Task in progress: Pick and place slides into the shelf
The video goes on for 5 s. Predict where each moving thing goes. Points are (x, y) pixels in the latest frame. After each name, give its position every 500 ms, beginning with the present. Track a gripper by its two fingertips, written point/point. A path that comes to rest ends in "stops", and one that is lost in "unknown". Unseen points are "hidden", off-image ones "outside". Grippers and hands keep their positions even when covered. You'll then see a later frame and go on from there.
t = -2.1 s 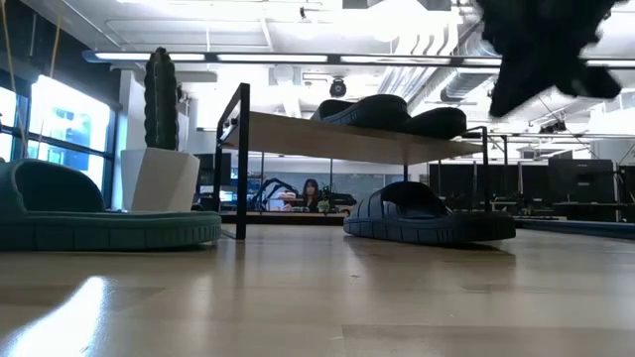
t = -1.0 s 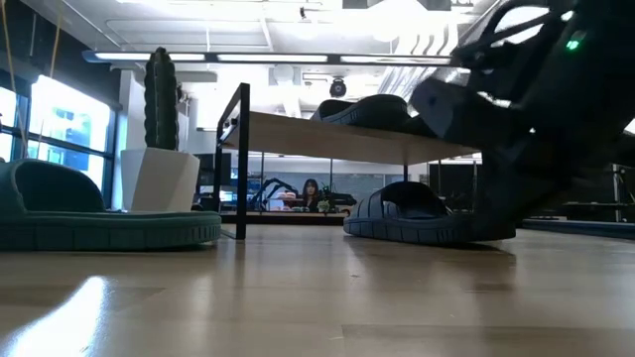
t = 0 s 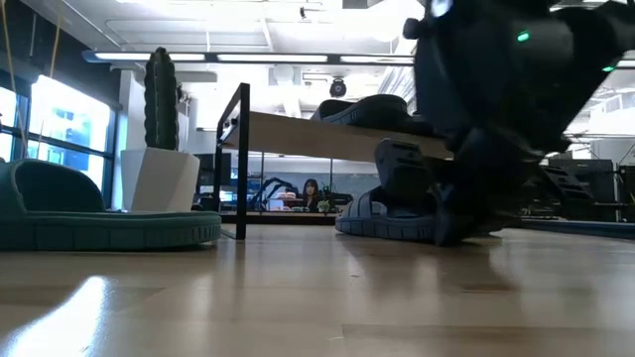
black slide sandal: (411, 216) (405, 216) (402, 216) (397, 215) (385, 215) stops
robot's left gripper: outside outside outside outside outside outside outside outside outside (8, 75)/(34, 58) outside
robot's right gripper: (438, 242)/(438, 242) (425, 248)/(425, 248) (421, 251)/(421, 251) (427, 249)/(427, 249) (426, 245)/(426, 245) (426, 244)/(426, 244) (459, 235)/(459, 235) (491, 165)/(491, 165) (525, 101)/(525, 101) (548, 93)/(548, 93) (560, 94)/(560, 94)

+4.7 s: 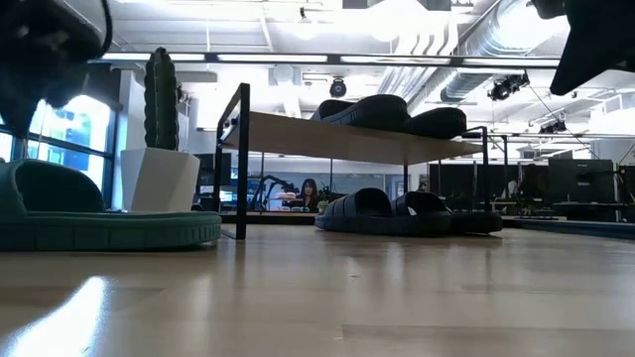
green slide sandal: (79, 213) (79, 213) (104, 214) (122, 215) (131, 214) (132, 215) (132, 215) (138, 215) (149, 213) (167, 149) (228, 43)
robot's left gripper: outside/(12, 116) outside outside/(21, 169) (23, 179)/(53, 154) (57, 168)/(67, 158) (64, 161)/(66, 160) (39, 181)/(62, 159) (53, 191)/(77, 166) (86, 169)/(87, 167) (125, 81)/(125, 81) outside
robot's right gripper: (556, 94)/(556, 94) (560, 94)/(560, 94) (559, 94)/(559, 94) (559, 94)/(559, 94) (557, 93)/(557, 93) (556, 93)/(556, 93) (558, 94)/(558, 94) (558, 94)/(558, 94) (557, 94)/(557, 94) (557, 94)/(557, 94) (556, 40)/(556, 40)

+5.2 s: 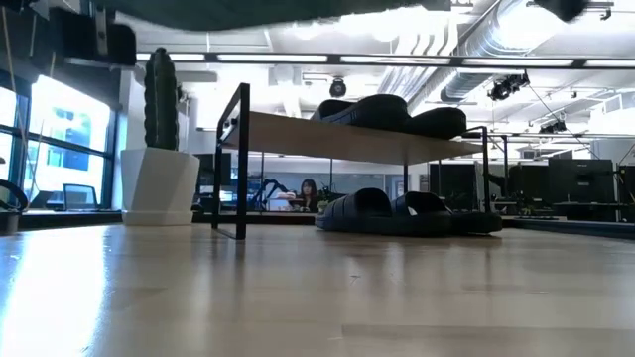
green slide sandal: (263, 0) hidden hidden hidden hidden hidden hidden hidden hidden (382, 12) (456, 82)

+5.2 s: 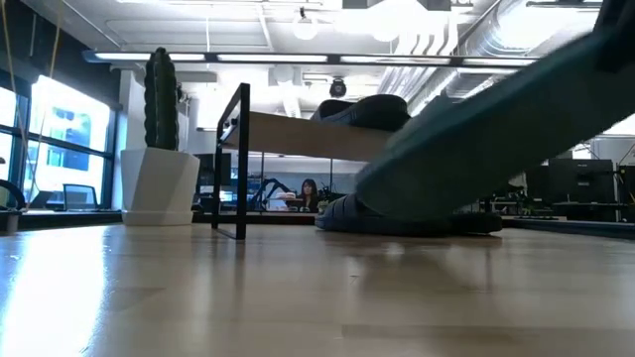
green slide sandal: (506, 129) (430, 179) (388, 201) (360, 207) (352, 210) (347, 212) stops
robot's right gripper: (604, 63)/(599, 62) (511, 167)/(510, 162) (439, 193)/(439, 189) (407, 218)/(408, 214) (389, 223)/(389, 219) (386, 232)/(388, 219) (384, 242)/(386, 227) (384, 239)/(387, 226) (384, 243)/(388, 231) (384, 231)/(388, 221) (388, 238)/(392, 229)

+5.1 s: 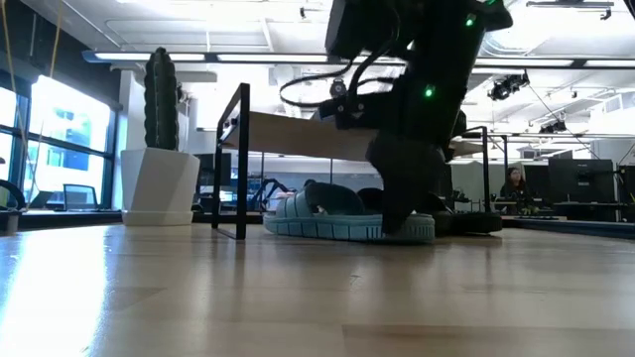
green slide sandal: (346, 216) (346, 216) (346, 216) (345, 216) (340, 216) (328, 215) stops
robot's right gripper: (389, 234)/(393, 226) (411, 200)/(412, 195) (510, 135)/(510, 135) (449, 206)/(449, 206) (415, 227)/(415, 227) (398, 223)/(398, 223) (409, 229)/(409, 229) (438, 143)/(438, 143) (440, 126)/(440, 126) stops

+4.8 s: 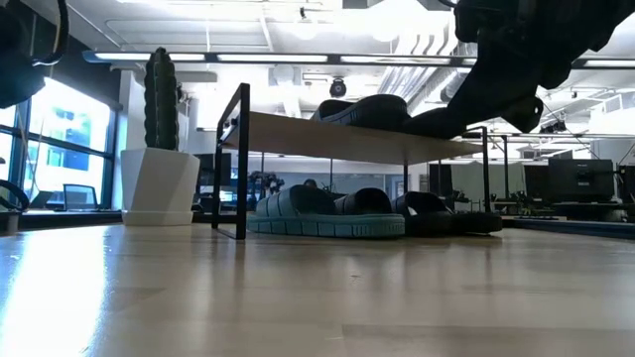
green slide sandal: hidden hidden hidden hidden (10, 228) (10, 228) (10, 228) (10, 229) (10, 231) (12, 223) (15, 206)
robot's right gripper: (442, 127)/(442, 127) (450, 133)/(450, 133) (459, 138)/(459, 138) (462, 121)/(462, 121) (458, 108)/(458, 108) (448, 111)/(448, 111) (444, 112)/(444, 112) (443, 117)/(443, 117) (441, 119)/(441, 119) (441, 120)/(441, 120) (433, 88)/(433, 88)

